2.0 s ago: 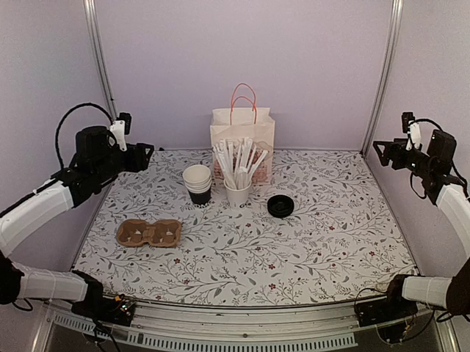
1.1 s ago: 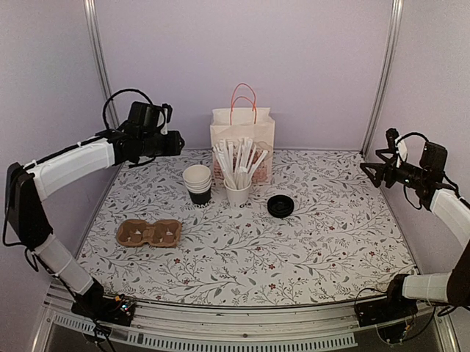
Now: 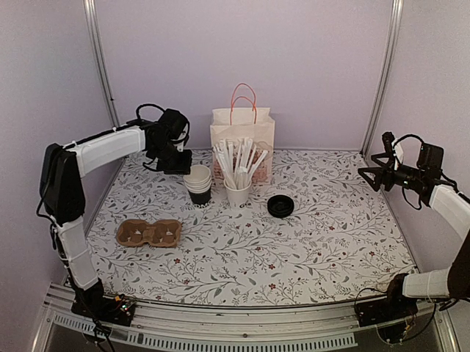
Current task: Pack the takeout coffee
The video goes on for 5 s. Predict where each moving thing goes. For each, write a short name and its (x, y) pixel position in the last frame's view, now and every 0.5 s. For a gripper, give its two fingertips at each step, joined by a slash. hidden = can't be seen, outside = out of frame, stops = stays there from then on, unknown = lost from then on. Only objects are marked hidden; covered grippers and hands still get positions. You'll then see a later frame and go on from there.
black paper coffee cup: (198, 182) (200, 181) (193, 176) (190, 171) (188, 167) (183, 166) (186, 168) (187, 167) (186, 167) (187, 167) (190, 168)
stack of paper cups: (199, 188) (200, 187) (193, 182) (190, 178) (189, 174) (184, 173) (187, 175) (187, 174) (187, 174) (188, 174) (192, 175)
robot's left gripper: (181, 173)/(189, 173) (186, 172)/(187, 172) (186, 168)/(186, 168) (178, 165)/(178, 165) (174, 159)/(174, 159) (172, 161)/(172, 161) (171, 154)/(171, 154) (175, 158)/(175, 158) stops

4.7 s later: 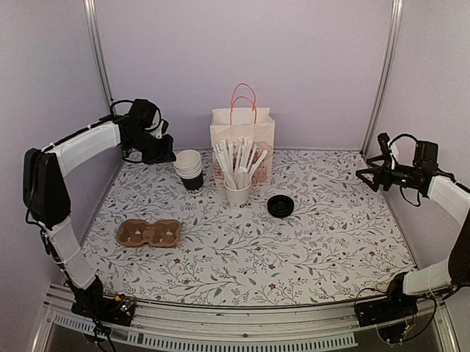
black paper coffee cup: (189, 167) (192, 168) (192, 166) (193, 165) (194, 168) (195, 165) (200, 168) (210, 187) (225, 215) (242, 243) (246, 249)
stack of paper cups: (190, 174) (194, 175) (195, 173) (197, 174) (203, 182) (207, 186) (210, 185) (212, 185) (212, 184) hidden hidden
robot's left gripper: (174, 159)/(174, 159) (176, 161)/(176, 161) (177, 159)/(177, 159) (171, 159)/(171, 159) (176, 159)/(176, 159) (179, 154)/(179, 154) (180, 150)/(180, 150) (178, 132)/(178, 132) (212, 200)/(212, 200) (232, 228)/(232, 228) (235, 232)/(238, 233)

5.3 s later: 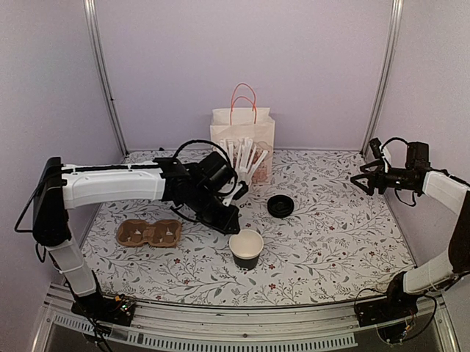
black plastic lid: (281, 205) (281, 205) (281, 205) (281, 205) (281, 205) (281, 205) (281, 205) (281, 205) (282, 205) (290, 196) (308, 181)
black plastic lid: (281, 208) (281, 208) (281, 208) (281, 208) (281, 208) (281, 208) (281, 208) (281, 208) (282, 206) (290, 198) (307, 183)
robot's left gripper: (234, 231)/(239, 232) (205, 174)/(218, 179) (144, 140)/(158, 138) (121, 143)/(131, 136) (121, 146)/(129, 139) (119, 146)/(127, 138) stops
robot's right gripper: (352, 179)/(361, 169) (348, 181)/(356, 169) (312, 182)/(317, 165) (295, 208)/(296, 197) (283, 210)/(282, 198) (283, 214)/(282, 205) (283, 219)/(282, 210) (282, 217)/(282, 211) (282, 215)/(282, 212) (286, 213)/(286, 211) (319, 170)/(319, 170)

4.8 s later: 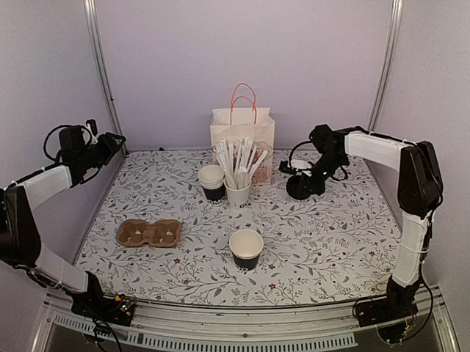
black plastic lid: (299, 186) (318, 174) (328, 167) (327, 171) (328, 173) (329, 170) (329, 170) (331, 170) (334, 168) (336, 165) (311, 183)
black plastic lid: (298, 188) (316, 176) (327, 168) (325, 173) (326, 175) (326, 172) (326, 172) (327, 172) (313, 187) (299, 203) (297, 205)
robot's left gripper: (117, 147)/(124, 139) (118, 147)/(125, 138) (120, 146)/(127, 138) (214, 119)/(226, 121) (301, 159)/(318, 161) (313, 167)/(326, 166) (313, 174)/(324, 173) (315, 175)/(325, 173) (297, 171)/(307, 168) (299, 181)/(314, 182) (296, 169)/(317, 186)
robot's right gripper: (298, 196)/(298, 195) (320, 169)/(321, 169) (323, 171)/(324, 170) (329, 170)/(329, 171) (330, 169)/(330, 169) (330, 170)/(330, 170) (330, 170)/(330, 170) (331, 171)/(331, 171) (331, 172)/(331, 172) (334, 169)/(334, 168) (319, 181)/(319, 181)

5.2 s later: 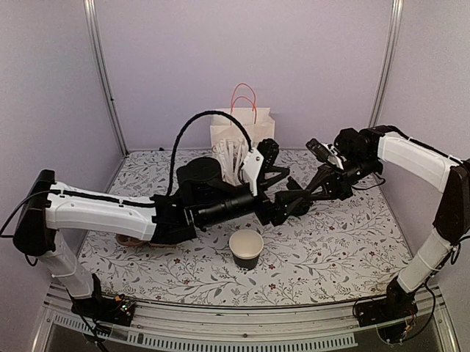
black plastic lid: (299, 192) (301, 181) (304, 174) (305, 173) (305, 173) (303, 174) (291, 164) (261, 185) (250, 206) (247, 222) (246, 237)
robot's left gripper: (288, 171)/(307, 192) (267, 173)/(286, 200) (283, 166)/(302, 192) (291, 167)/(308, 190) (292, 165)/(308, 186) (295, 166)/(309, 184) (278, 155)/(295, 170) (242, 182)/(260, 197) (236, 211)/(252, 227) (233, 222)/(248, 239) (238, 227)/(252, 244)
robot's right gripper: (305, 198)/(305, 197) (309, 187)/(309, 187) (314, 182)/(313, 182) (314, 182)/(313, 181) (314, 181)/(313, 181) (317, 182)/(310, 178) (330, 171)/(325, 163) (320, 195)/(320, 186) (319, 201)/(319, 192) (319, 204)/(319, 195) (319, 205)/(319, 196)

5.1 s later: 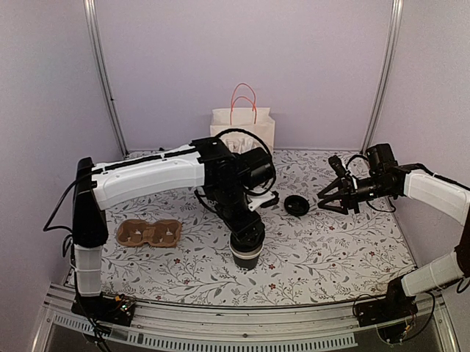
robot's left gripper: (239, 228)/(254, 245) (242, 228)/(256, 244) (232, 228)/(247, 245) (236, 230)/(250, 247) (238, 231)/(254, 249) (241, 230)/(260, 252) (219, 208)/(244, 227) (206, 227)/(228, 227) (223, 229)/(241, 225) (229, 234)/(243, 231) (237, 237)/(251, 234)
robot's right gripper: (319, 205)/(319, 196) (319, 206)/(319, 197) (319, 207)/(319, 199) (319, 208)/(319, 199) (318, 209)/(318, 200) (319, 209)/(318, 201) (316, 203)/(316, 196) (296, 229)/(294, 224) (282, 244)/(278, 244) (273, 245)/(271, 246) (273, 246)/(270, 247)

